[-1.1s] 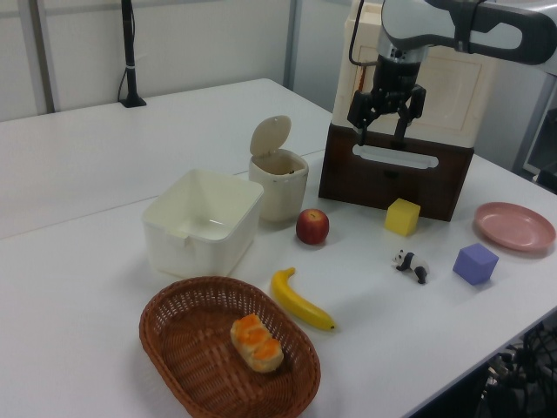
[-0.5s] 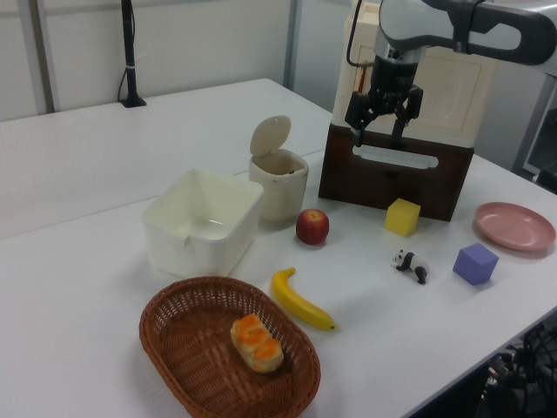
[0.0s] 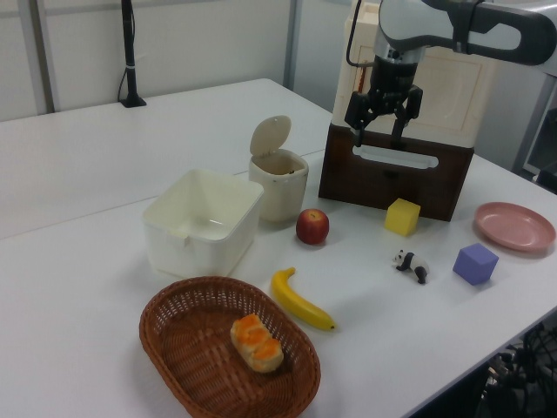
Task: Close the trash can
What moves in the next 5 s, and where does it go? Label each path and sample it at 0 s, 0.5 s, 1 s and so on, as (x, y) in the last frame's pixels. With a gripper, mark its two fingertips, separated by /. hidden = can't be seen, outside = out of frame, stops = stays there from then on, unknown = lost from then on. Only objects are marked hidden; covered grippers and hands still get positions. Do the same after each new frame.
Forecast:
gripper: (393, 139)/(357, 144) (381, 147)/(368, 150) (375, 146)/(368, 147) (346, 133)/(340, 133) (319, 121)/(318, 121) (310, 112)/(310, 112) (293, 96)/(293, 96) (288, 99)/(287, 99) (279, 96)/(279, 96) (276, 107)/(276, 107) (274, 108)/(273, 108)

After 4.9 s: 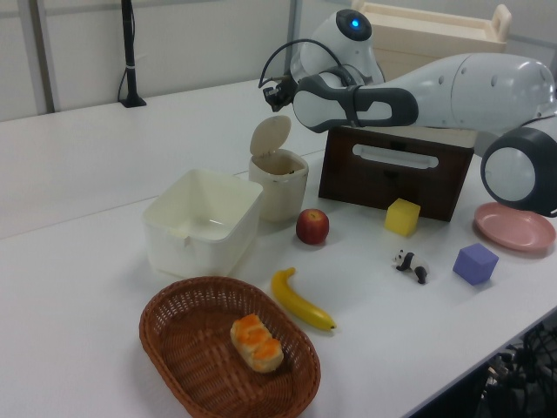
cream trash can: (278, 173) (278, 174) (278, 177) (278, 179) (278, 184) stops
gripper: (275, 108)/(274, 108) (273, 114)/(273, 115) (274, 127)/(274, 127) (275, 134)/(275, 134) (283, 145)/(282, 145) (287, 158)/(287, 158) (288, 159)/(288, 159) (289, 160)/(289, 160) (290, 158)/(290, 158) (327, 120)/(320, 121) (385, 126)/(352, 136)

